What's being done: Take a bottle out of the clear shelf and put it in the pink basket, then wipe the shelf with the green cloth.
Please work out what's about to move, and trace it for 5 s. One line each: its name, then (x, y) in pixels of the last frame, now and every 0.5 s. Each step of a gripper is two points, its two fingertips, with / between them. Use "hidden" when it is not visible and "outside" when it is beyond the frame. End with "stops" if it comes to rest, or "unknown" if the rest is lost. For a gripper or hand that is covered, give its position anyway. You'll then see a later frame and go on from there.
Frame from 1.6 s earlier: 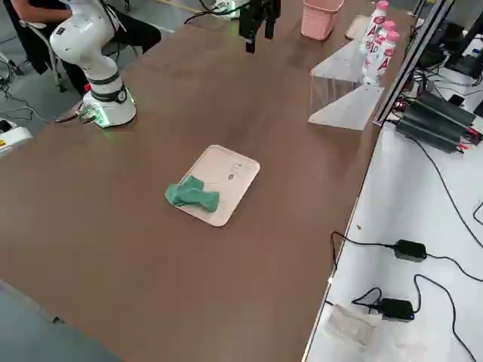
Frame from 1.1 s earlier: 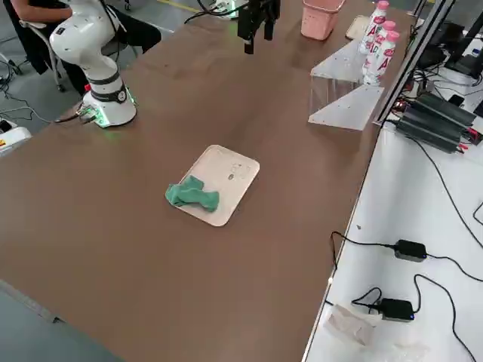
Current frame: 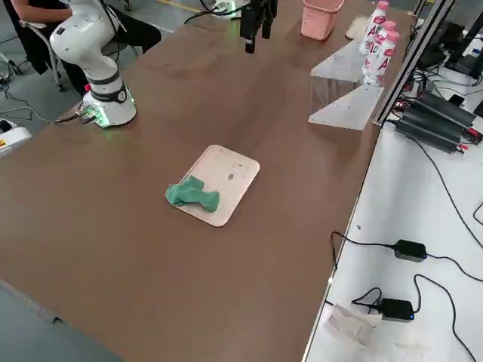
white bottle with pink cap: (373, 29) (373, 29) (373, 29) (373, 29) (373, 29) (373, 29) (373, 29) (373, 29) (374, 26) (374, 24) (370, 10)
robot's left gripper: outside outside outside outside (384, 2)/outside (382, 6)/(392, 2) (383, 5)/(392, 2) (384, 6)/(391, 3) (384, 6)/(390, 4) (386, 4)/(391, 2) outside

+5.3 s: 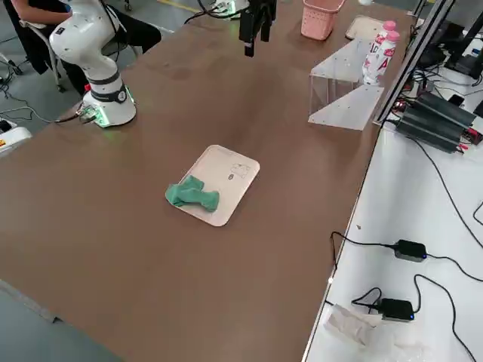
white bottle with pink cap: (366, 1) hidden hidden hidden hidden hidden (329, 3) (324, 8) (322, 12) stops
robot's right gripper: (250, 55)/(264, 41) (247, 59)/(262, 45) (234, 91)/(242, 68) (225, 156)/(223, 127) (204, 197)/(203, 169) (204, 208)/(205, 181) (200, 212)/(203, 186) (204, 206)/(205, 181) (205, 204)/(206, 187) (208, 195)/(208, 194) (223, 181)/(223, 179)

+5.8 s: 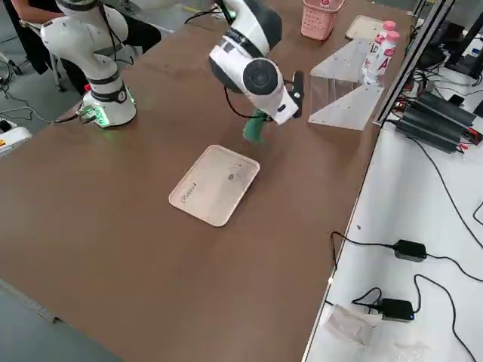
green cloth: (257, 123) (280, 98) (301, 76) (308, 66) (316, 55) (324, 49) (331, 48) (332, 52) (333, 56) stops
robot's right gripper: (270, 106)/(270, 104) (287, 80)/(286, 79) (309, 59)/(308, 58) (324, 41)/(323, 40) (328, 30)/(327, 29) (336, 33)/(335, 32) (342, 28)/(342, 27) (344, 33)/(344, 32) stops

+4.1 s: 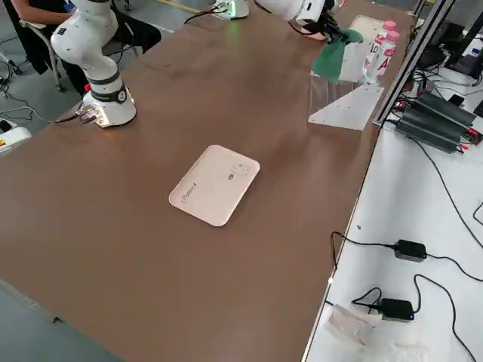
green cloth: (333, 57) (333, 56) (334, 56) (342, 57) (349, 59) (350, 62) (349, 66) (349, 69) (345, 70) stops
robot's right gripper: (344, 39)/(344, 38) (344, 38)/(344, 37) (345, 35)/(344, 34) (353, 38)/(352, 37) (362, 36)/(362, 35) (358, 48)/(358, 47) (361, 47)/(360, 46) (363, 50)/(362, 49) (354, 52)/(353, 51) (355, 55)/(355, 55) (358, 58)/(358, 57)

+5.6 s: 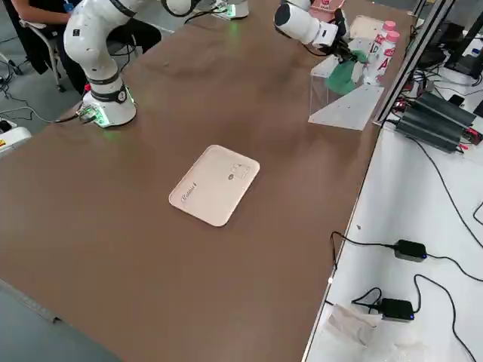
green cloth: (343, 74) (345, 72) (346, 71) (346, 67) (345, 61) (345, 56) (349, 58) (353, 61) (349, 73) (347, 64) (346, 59)
robot's right gripper: (355, 58)/(354, 57) (360, 53)/(359, 52) (363, 50)/(363, 49) (358, 52)/(357, 51) (358, 49)/(358, 48) (355, 35)/(354, 34) (352, 30)/(351, 29) (367, 44)/(367, 43) (363, 61)/(363, 60) (360, 49)/(360, 48) (353, 40)/(353, 39)

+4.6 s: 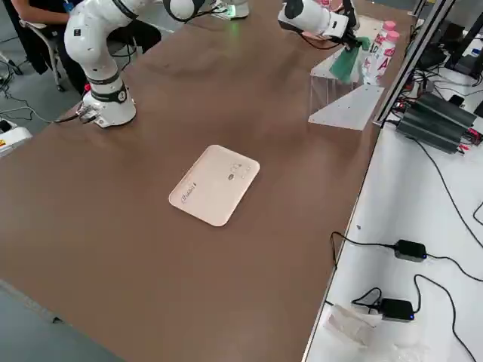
green cloth: (347, 61) (345, 58) (344, 55) (343, 67) (338, 68) (328, 58) (317, 50) (305, 55) (309, 70) (314, 74) (320, 73)
robot's right gripper: (359, 44)/(359, 43) (351, 40)/(351, 39) (354, 35)/(354, 34) (357, 57)/(356, 56) (357, 60)/(356, 60) (348, 45)/(348, 44) (329, 30)/(329, 29) (316, 39)/(316, 38) (318, 60)/(318, 59) (329, 56)/(329, 56) (329, 66)/(329, 65)

